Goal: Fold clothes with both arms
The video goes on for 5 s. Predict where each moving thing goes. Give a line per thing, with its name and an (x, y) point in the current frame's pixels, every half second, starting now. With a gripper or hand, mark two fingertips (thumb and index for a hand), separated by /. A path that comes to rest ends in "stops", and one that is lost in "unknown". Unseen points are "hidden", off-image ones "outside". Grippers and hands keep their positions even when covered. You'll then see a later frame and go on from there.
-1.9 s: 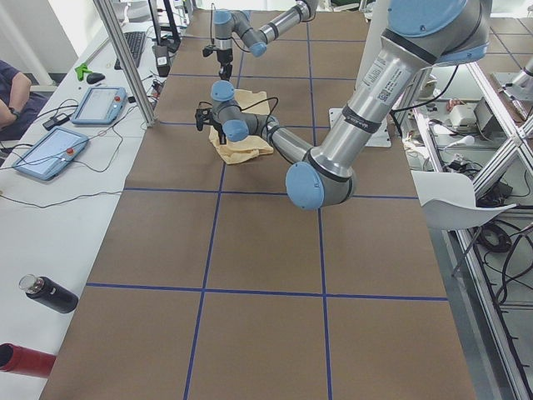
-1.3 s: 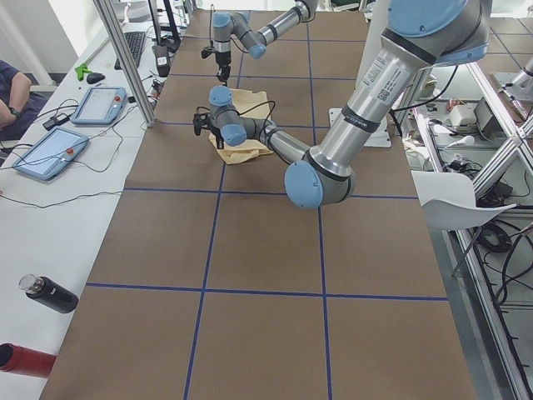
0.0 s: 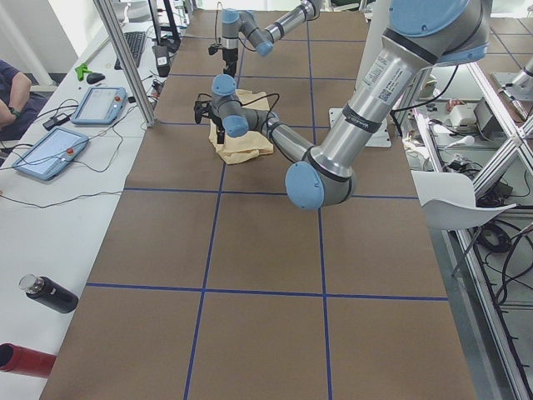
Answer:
pale yellow garment: (242, 126) (242, 126) (242, 126) (243, 126) (243, 126) (250, 120) (265, 109) (281, 108) (284, 107) stops
robot's left gripper: (219, 143)/(220, 126) (223, 138)/(223, 120) (225, 134)/(225, 115) (225, 135)/(226, 117) (226, 137)/(226, 119) (225, 137)/(225, 119) (225, 137)/(225, 119) (225, 136)/(225, 119) (235, 133)/(236, 115) (276, 125)/(273, 107) (295, 132)/(289, 116)
robot's right gripper: (229, 88)/(232, 85) (247, 85)/(252, 80) (259, 97)/(264, 91) (262, 101)/(266, 95) (266, 100)/(267, 99) (271, 93)/(272, 93) (297, 82)/(297, 82) (324, 90)/(324, 89) (314, 89)/(317, 85) (286, 78)/(292, 74) (273, 74)/(280, 72)

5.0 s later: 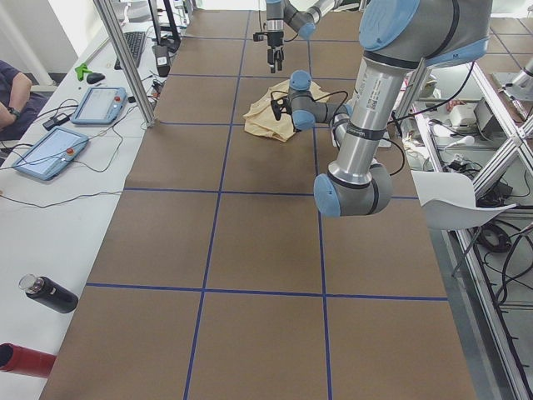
pale yellow garment: (286, 107) (286, 107) (286, 107) (286, 107) (285, 108) (283, 110) (280, 111) (274, 116) (267, 121) (261, 124) (259, 125)
robot's left gripper: (295, 132)/(289, 116) (292, 140)/(286, 125) (291, 143)/(285, 128) (290, 143)/(285, 129) (289, 141)/(286, 132) (285, 137)/(284, 135) (273, 137)/(273, 137) (251, 143)/(251, 143) (227, 140)/(227, 139) (214, 138)/(214, 138) (212, 143)/(210, 132)

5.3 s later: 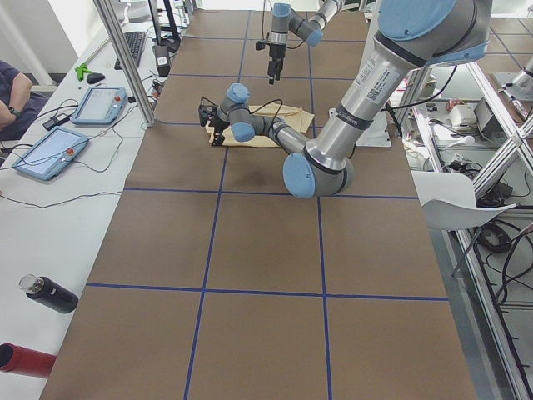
person's hand: outside outside outside outside outside outside (2, 52)/(1, 46) (11, 58)/(12, 55) (25, 67)/(28, 69) (33, 72)/(37, 77) (34, 72)/(38, 77)
robot's left gripper: (214, 145)/(212, 128) (223, 147)/(223, 129) (227, 150)/(226, 131) (227, 152)/(227, 134) stops
robot's right gripper: (272, 86)/(278, 82) (284, 103)/(283, 94) (288, 113)/(285, 101) (289, 116)/(285, 103) (290, 113)/(286, 101) (291, 108)/(287, 95) (289, 105)/(286, 92) (279, 103)/(275, 90) (270, 112)/(266, 99) stops

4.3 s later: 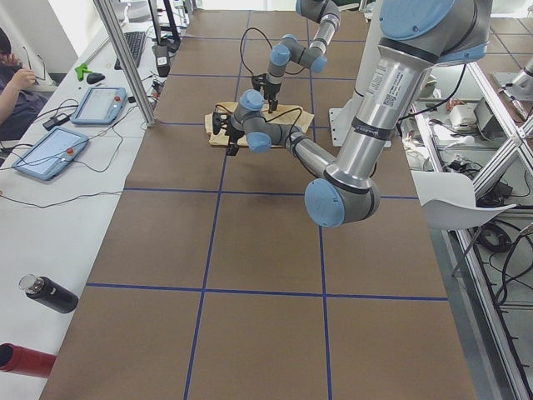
person's hand: (32, 72)/(37, 77) (33, 72)/(38, 77) (34, 72)/(38, 77) (35, 72)/(39, 77) (36, 72)/(40, 77) (36, 72)/(40, 77) (34, 72)/(38, 77) (24, 70)/(29, 75) (15, 68)/(20, 72) (9, 57)/(10, 53) (5, 49)/(7, 41)
robot's left gripper: (228, 154)/(227, 136) (228, 154)/(227, 136) (228, 154)/(227, 136) (228, 153)/(227, 135) (228, 154)/(227, 136) (228, 154)/(227, 136) (228, 155)/(227, 137) (228, 155)/(227, 137) (229, 152)/(228, 134) (257, 138)/(253, 119) (285, 138)/(279, 120)
robot's right gripper: (270, 113)/(266, 100) (270, 111)/(266, 99) (270, 107)/(266, 95) (272, 101)/(268, 88) (261, 100)/(257, 88) (249, 110)/(246, 97) (248, 110)/(244, 97) (244, 104)/(240, 92) (245, 96)/(241, 85) (255, 83)/(253, 74) (269, 78)/(268, 70)

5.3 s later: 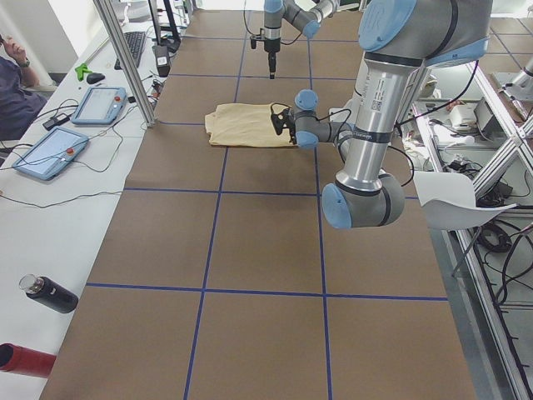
person's hand: (5, 45)/(8, 38) (11, 52)/(13, 45) (17, 59)/(18, 52) (22, 65)/(22, 58) (21, 62)/(21, 56) (21, 60)/(20, 54) (20, 58)/(19, 52) stops
robot's left gripper: (290, 141)/(283, 124) (295, 143)/(288, 126) (296, 145)/(289, 129) (296, 147)/(289, 130) (296, 147)/(290, 131) (295, 143)/(292, 137) stops
robot's right gripper: (272, 79)/(271, 71) (273, 80)/(272, 72) (273, 80)/(272, 72) (273, 80)/(272, 72) (273, 80)/(273, 72) (273, 80)/(273, 72) (275, 81)/(274, 73) (287, 92)/(290, 83) (299, 104)/(306, 96) (298, 112)/(306, 104) (299, 116)/(306, 106)

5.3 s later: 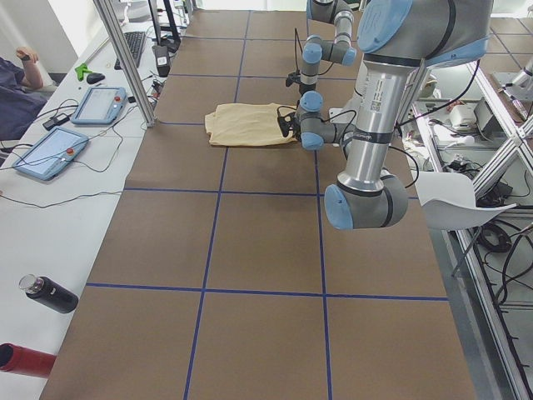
person's hand: (18, 55)/(17, 49) (18, 55)/(17, 49) (18, 55)/(17, 49) (18, 55)/(16, 49) (16, 54)/(15, 48) (15, 54)/(14, 47) (10, 51)/(9, 44) (2, 47)/(1, 41) outside outside outside
robot's left gripper: (294, 136)/(294, 136) (294, 136)/(294, 136) (294, 136)/(294, 136) (294, 136)/(294, 136) (294, 136)/(294, 136) (295, 134)/(295, 134) (304, 125)/(304, 124) (316, 126)/(316, 126) (301, 123)/(301, 122) (269, 124)/(269, 124) (243, 135)/(243, 135)
robot's right gripper: (300, 117)/(308, 107) (301, 119)/(308, 109) (301, 120)/(308, 111) (301, 120)/(307, 113) (300, 116)/(301, 115) (300, 113)/(301, 113) (305, 110)/(305, 109) (311, 107)/(311, 107) (291, 100)/(292, 99) (266, 99)/(266, 98) (241, 107)/(242, 107)

